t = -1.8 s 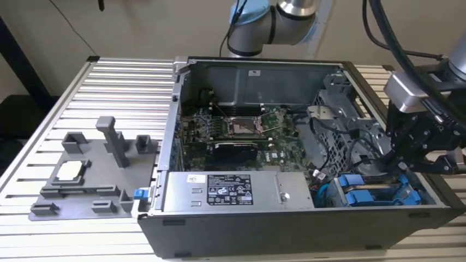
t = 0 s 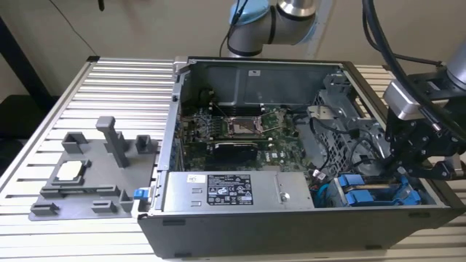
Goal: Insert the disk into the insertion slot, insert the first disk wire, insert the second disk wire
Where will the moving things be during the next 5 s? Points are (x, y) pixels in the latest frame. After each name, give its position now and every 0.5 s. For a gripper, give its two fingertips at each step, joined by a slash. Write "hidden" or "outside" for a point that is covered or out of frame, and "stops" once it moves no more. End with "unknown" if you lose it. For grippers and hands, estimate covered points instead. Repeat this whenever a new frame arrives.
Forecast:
gripper: (387, 169)/(390, 174) (387, 169)/(390, 174) (387, 170)/(390, 175) (387, 170)/(390, 175) (386, 170)/(389, 175) (386, 171)/(389, 176) (385, 172)/(388, 177) (384, 171)/(388, 178) (385, 169)/(390, 178) (388, 165)/(393, 174) (392, 160)/(397, 169)

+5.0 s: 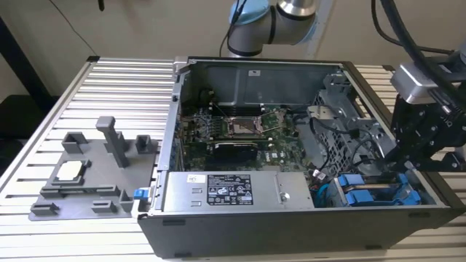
gripper: (392, 160)/(397, 169) (397, 154)/(403, 164) (402, 149)/(408, 158) (406, 145)/(413, 154) (406, 145)/(413, 154) (404, 142)/(410, 151) (399, 135)/(405, 144) (395, 129)/(400, 137) (393, 127)/(399, 135) (389, 126)/(394, 134) (382, 126)/(387, 134)

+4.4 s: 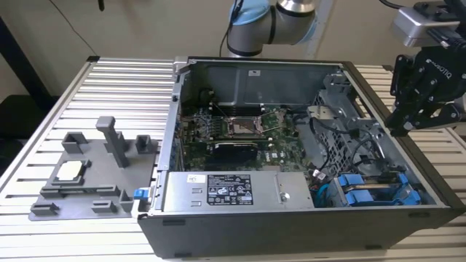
gripper: (390, 126)/(396, 134) (383, 126)/(388, 134) (374, 125)/(379, 133) (366, 125)/(371, 133) (356, 124)/(361, 132) (353, 125)/(357, 133) (350, 125)/(355, 133) (350, 128)/(356, 136) (351, 129)/(356, 137) (349, 130)/(355, 138) (349, 133)/(355, 141)

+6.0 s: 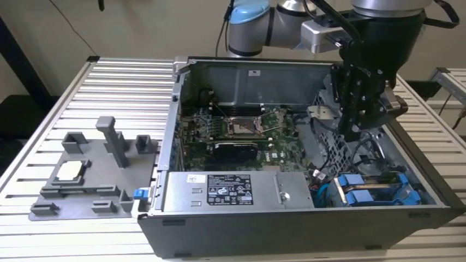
black disk data cable: (327, 134) (327, 134) (327, 134) (328, 134) (328, 133) (328, 133) (328, 133) (328, 133) (330, 135) (333, 137) (336, 139)
gripper: (344, 133)/(350, 140) (346, 131)/(352, 138) (346, 131)/(352, 138) (346, 131)/(352, 138) (347, 132)/(351, 137) (347, 133)/(350, 136) (348, 133)/(350, 136) (348, 133)/(350, 136) (349, 135)/(351, 137) (354, 139)/(357, 142) (361, 145)/(363, 148)

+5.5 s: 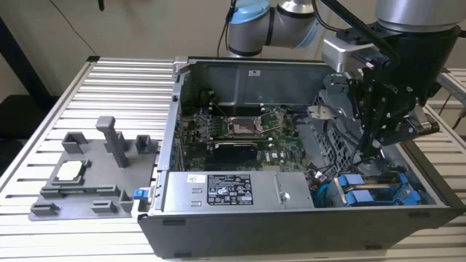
black disk data cable: (339, 141) (342, 144) (346, 147) (349, 150) (352, 152) (353, 152) (351, 149) (349, 146) (346, 143) (344, 140) (344, 139)
gripper: (367, 152)/(370, 155) (374, 159)/(377, 162) (382, 167)/(385, 170) (389, 176)/(392, 179) (390, 177)/(393, 180) (390, 177)/(393, 180) (389, 175)/(392, 179) (383, 166)/(386, 170) (377, 157)/(380, 161) (374, 151)/(376, 154) (374, 151)/(376, 155)

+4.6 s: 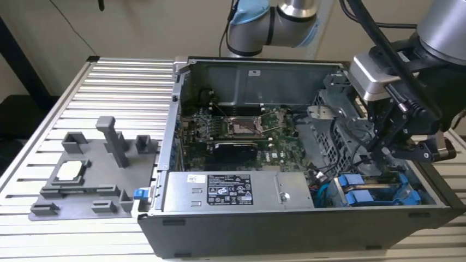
gripper: (374, 151)/(376, 154) (374, 151)/(376, 155) (378, 152)/(380, 155) (377, 154)/(379, 157) (376, 156)/(377, 160) (374, 159)/(376, 162) (373, 161)/(375, 164) (373, 162)/(375, 166) (376, 163)/(377, 167) stops

